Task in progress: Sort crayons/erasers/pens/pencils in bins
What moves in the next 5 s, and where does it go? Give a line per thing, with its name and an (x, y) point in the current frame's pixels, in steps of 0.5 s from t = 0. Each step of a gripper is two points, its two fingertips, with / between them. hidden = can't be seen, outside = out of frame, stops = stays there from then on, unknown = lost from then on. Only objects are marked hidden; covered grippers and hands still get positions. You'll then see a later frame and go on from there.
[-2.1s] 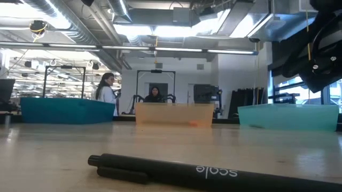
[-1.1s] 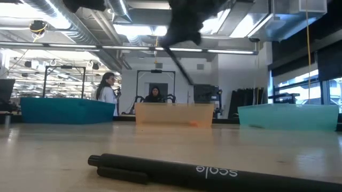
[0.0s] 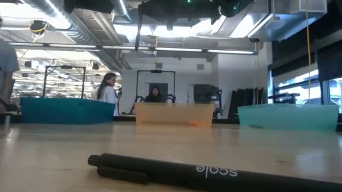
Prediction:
black pen: (139, 31) (139, 30) (138, 30) (138, 30) (137, 30) (112, 36) (86, 61) hidden hidden hidden hidden
robot's left gripper: (111, 11)/(113, 8) (130, 19)/(132, 17) (138, 24)/(141, 23) (142, 28)/(144, 27) (142, 28)/(143, 28) (120, 36)/(121, 36) (85, 65)/(85, 65) (77, 95)/(77, 95) (75, 105)/(76, 105) (74, 106)/(79, 107) (99, 73)/(102, 73)
robot's right gripper: (139, 7)/(140, 9) (139, 5)/(140, 8) (139, 5)/(140, 7) (139, 5)/(140, 7) (139, 5)/(140, 8) (155, 23)/(157, 29) (160, 32)/(161, 37) (161, 33)/(161, 38) (161, 33)/(161, 38) (161, 34)/(162, 39) (195, 40)/(192, 44)

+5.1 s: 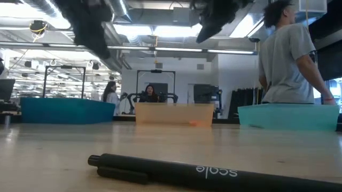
black pen with white logo: (219, 175) (219, 175) (219, 175) (219, 175) (219, 175) (218, 176) (216, 179) (216, 176) (215, 169) (213, 134) (179, 72)
robot's left gripper: (106, 62)/(108, 61) outside (108, 12)/outside (111, 49)/(94, 36) (137, 103)/(119, 98) (150, 147)/(133, 155) (132, 164)/(114, 173) (129, 166)/(112, 175) (118, 170)/(117, 171) (132, 163)/(131, 163) (151, 56)/(151, 55)
robot's right gripper: (201, 38)/(198, 42) (222, 8)/(215, 17) outside/(228, 9) outside outside outside outside outside outside outside outside

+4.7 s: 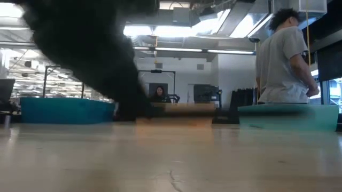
black pen with white logo: (213, 113) (157, 45) (87, 60) hidden hidden hidden hidden hidden hidden hidden hidden
robot's left gripper: (144, 125)/(143, 125) (139, 42)/(139, 42) (83, 55)/(83, 55) (78, 83)/(79, 83) (68, 97)/(68, 98) (68, 96)/(72, 98) (79, 94)/(79, 94) (114, 59)/(114, 59) (111, 49)/(111, 49) (101, 44)/(101, 44) (94, 46)/(94, 46)
robot's right gripper: outside outside outside outside outside outside outside (255, 6)/(255, 6) (274, 6)/(274, 6) (285, 9)/(285, 9) (284, 11)/(284, 11)

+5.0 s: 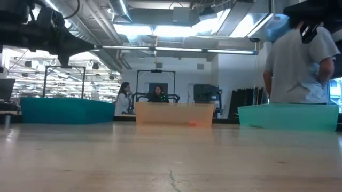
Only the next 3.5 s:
robot's right gripper: (284, 11)/(284, 11) (273, 32)/(273, 32) (268, 47)/(268, 48) stops

